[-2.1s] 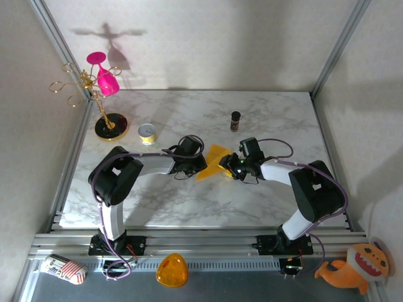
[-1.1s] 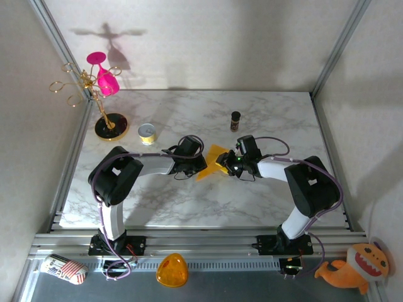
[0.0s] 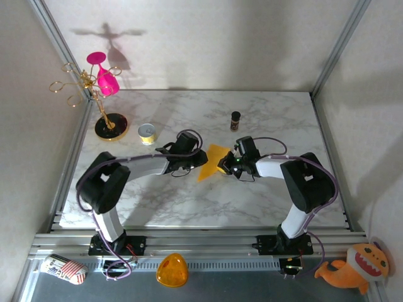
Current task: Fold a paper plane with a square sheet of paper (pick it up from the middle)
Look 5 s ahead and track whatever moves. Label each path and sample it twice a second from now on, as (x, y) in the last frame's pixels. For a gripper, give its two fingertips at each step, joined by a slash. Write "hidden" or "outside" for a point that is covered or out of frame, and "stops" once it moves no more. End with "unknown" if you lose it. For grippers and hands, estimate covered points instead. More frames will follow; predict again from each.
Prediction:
orange paper sheet: (213, 160) (218, 159) (219, 160) (221, 162) (222, 162) (223, 163) stops
robot's left gripper: (201, 161)/(205, 159) (198, 165)/(211, 169) (208, 167)/(219, 176) (212, 169)/(217, 175) (214, 171)/(216, 173) (216, 174)/(216, 174) (217, 175)/(217, 175) (218, 175)/(218, 175) (220, 175)/(220, 175) (221, 176)/(221, 176) (221, 176)/(223, 177)
robot's right gripper: (218, 167)/(218, 167) (220, 164)/(221, 164) (222, 164)/(223, 164) (223, 164)/(223, 165) (222, 164)/(224, 167) (224, 161)/(230, 169) (226, 160)/(233, 169) (233, 154)/(242, 164) (237, 163)/(246, 171) (229, 165)/(237, 170) (227, 164)/(236, 169)

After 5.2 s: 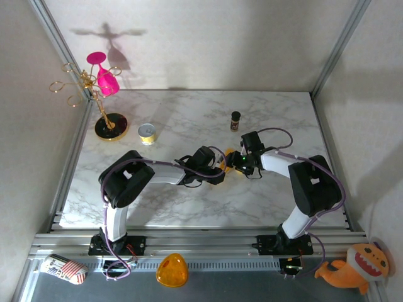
orange paper sheet: (226, 162) (226, 162) (225, 162) (224, 162) (224, 162) (222, 160) (228, 163) (228, 163) (224, 163) (219, 162) (218, 162)
robot's left gripper: (221, 176)/(223, 177) (220, 175)/(223, 176) (217, 174)/(222, 174) (219, 173)/(222, 174) (219, 172)/(219, 172) (217, 171)/(217, 171) (223, 178)/(223, 178) (225, 180)/(226, 180) (219, 175)/(219, 175) (215, 175)/(215, 175) (214, 173)/(214, 173)
robot's right gripper: (226, 165)/(236, 169) (226, 165)/(237, 170) (226, 165)/(237, 170) (226, 165)/(236, 170) (225, 163)/(237, 169) (246, 154)/(258, 163) (253, 155)/(265, 164) (254, 156)/(266, 165) (251, 157)/(263, 166) (235, 161)/(245, 166) (219, 162)/(230, 165)

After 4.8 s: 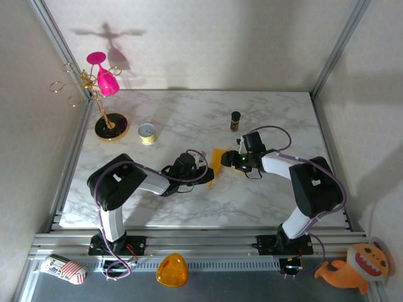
robot's right gripper: (223, 162)/(233, 165) (218, 162)/(230, 165) (217, 163)/(230, 165) (217, 164)/(231, 166) (217, 164)/(231, 166) (217, 164)/(231, 166) (217, 164)/(231, 166) (217, 164)/(231, 166) (217, 163)/(230, 165) (213, 163)/(225, 163) (212, 162)/(224, 161)

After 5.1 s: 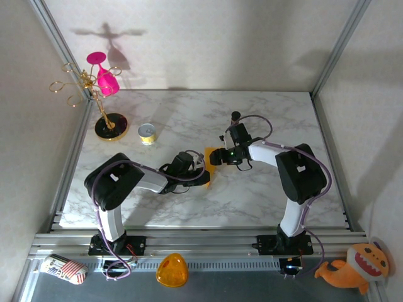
robot's left gripper: (210, 177)/(210, 177) (208, 177)/(211, 176) (204, 174)/(209, 173) (208, 173)/(212, 173) (208, 175)/(211, 175) (207, 175)/(208, 175) (208, 176)/(208, 176) (208, 176)/(208, 176) (208, 177)/(208, 177) (204, 176)/(206, 175) (203, 172)/(209, 170)

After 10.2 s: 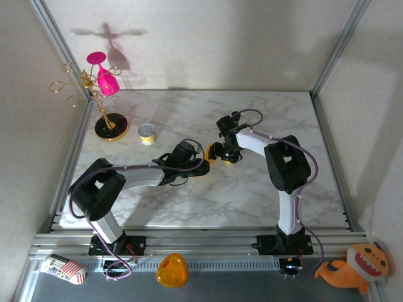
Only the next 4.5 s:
robot's right gripper: (214, 162)/(227, 164) (214, 162)/(227, 164) (214, 162)/(227, 164) (214, 162)/(227, 164) (214, 161)/(227, 164) (217, 156)/(228, 160) (217, 155)/(226, 157) (206, 160)/(210, 160) stops

